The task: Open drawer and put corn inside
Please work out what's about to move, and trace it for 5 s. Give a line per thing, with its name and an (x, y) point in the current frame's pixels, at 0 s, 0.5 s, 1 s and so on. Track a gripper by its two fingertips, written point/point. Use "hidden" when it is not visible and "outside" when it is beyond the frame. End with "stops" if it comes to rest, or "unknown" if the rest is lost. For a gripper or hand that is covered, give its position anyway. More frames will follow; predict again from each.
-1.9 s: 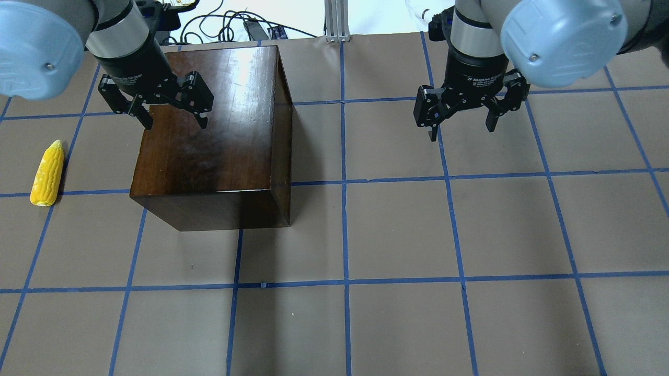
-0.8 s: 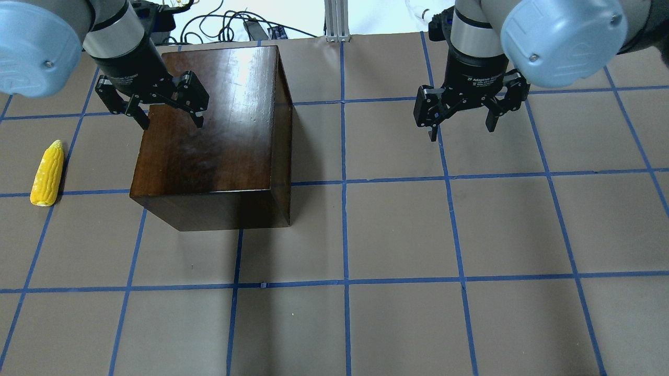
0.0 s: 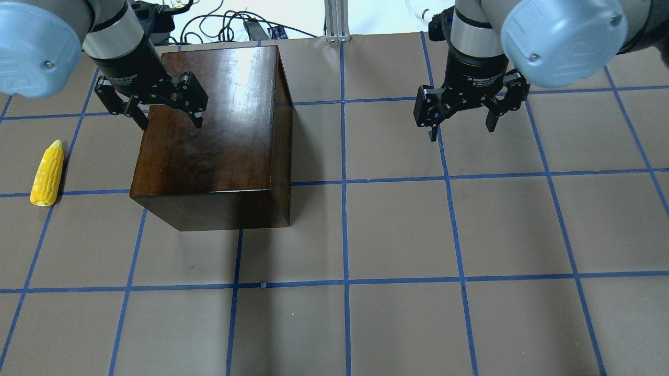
robot's left gripper: (150, 126)/(199, 124) (143, 123)/(193, 120) (143, 124)/(192, 121) (138, 121)/(188, 118) (135, 121)/(185, 116) (103, 121)/(152, 115) (57, 122)/(101, 115) (38, 129)/(73, 125) (66, 131)/(95, 126) (97, 133)/(123, 123) (115, 135)/(141, 124)

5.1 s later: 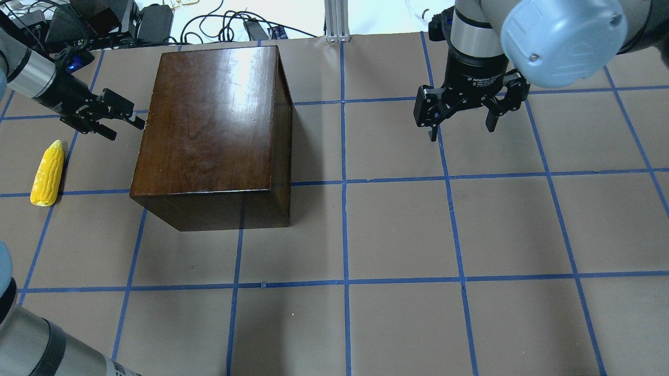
wooden drawer with white handle: hidden hidden hidden hidden hidden (191, 137) (184, 137) (181, 138) (180, 138) (178, 138) (173, 138)
robot's left gripper: (117, 136)/(143, 126) (124, 141)/(149, 131) (130, 142)/(154, 131) (133, 146)/(157, 135) (133, 149)/(157, 138) (127, 149)/(152, 139) (119, 148)/(145, 140) (113, 144)/(140, 136) (112, 143)/(139, 135) (110, 142)/(137, 134) (105, 142)/(132, 134)

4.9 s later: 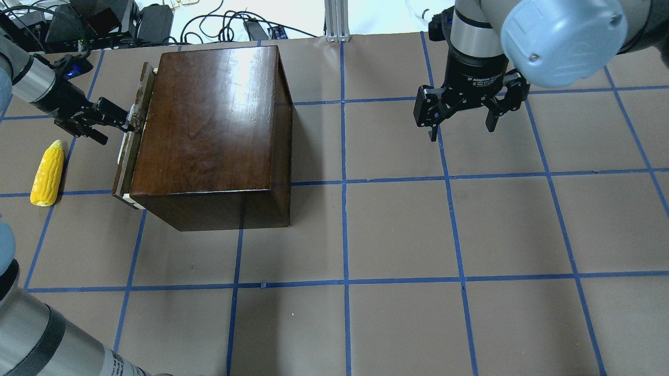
wooden drawer with white handle: (177, 138) (164, 139) (158, 139) (154, 140) (150, 139) (140, 140) (133, 141) stops
robot's left gripper: (108, 141)/(135, 134) (94, 146)/(121, 137) (87, 143)/(115, 136) (82, 143)/(110, 137) (76, 139)/(105, 135) (65, 143)/(93, 139) (59, 142)/(88, 139) (45, 137)/(75, 133) (14, 152)/(47, 146) (15, 164)/(48, 158) (20, 171)/(53, 166)

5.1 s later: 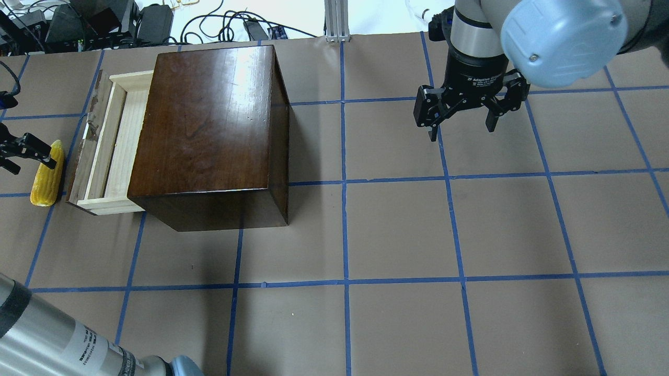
yellow corn cob: (47, 173) (47, 173) (45, 171) (41, 167) (30, 147) (20, 109) (40, 102) (72, 107) (100, 114) (117, 121) (127, 125)
robot's left gripper: (20, 172)/(53, 167) (24, 178)/(57, 174) (33, 182)/(64, 178) (42, 180)/(57, 178) (28, 157)/(44, 156) (16, 117)/(27, 117) (39, 99)/(51, 98) (79, 111)/(91, 109) (106, 123)/(116, 120) (122, 133)/(132, 130) (129, 135)/(138, 132)

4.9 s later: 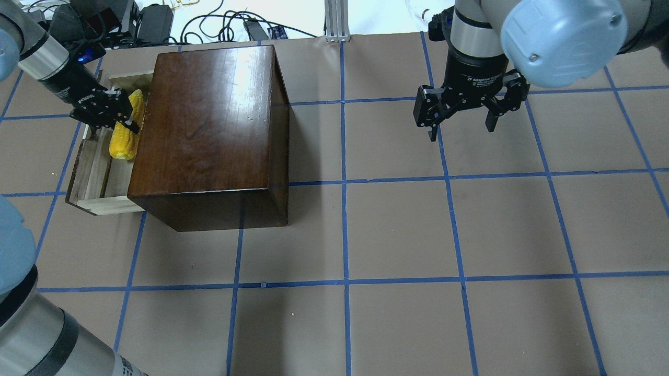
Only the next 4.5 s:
yellow corn cob: (127, 125) (130, 123) (141, 124) stops
robot's left gripper: (128, 134)/(137, 131) (128, 134)/(144, 128) (116, 131)/(147, 120) (101, 123)/(135, 112) (82, 102)/(122, 97) (127, 87)/(173, 84) (160, 96)/(207, 94) (163, 121)/(211, 119) (158, 139)/(208, 138) (158, 143)/(208, 142)

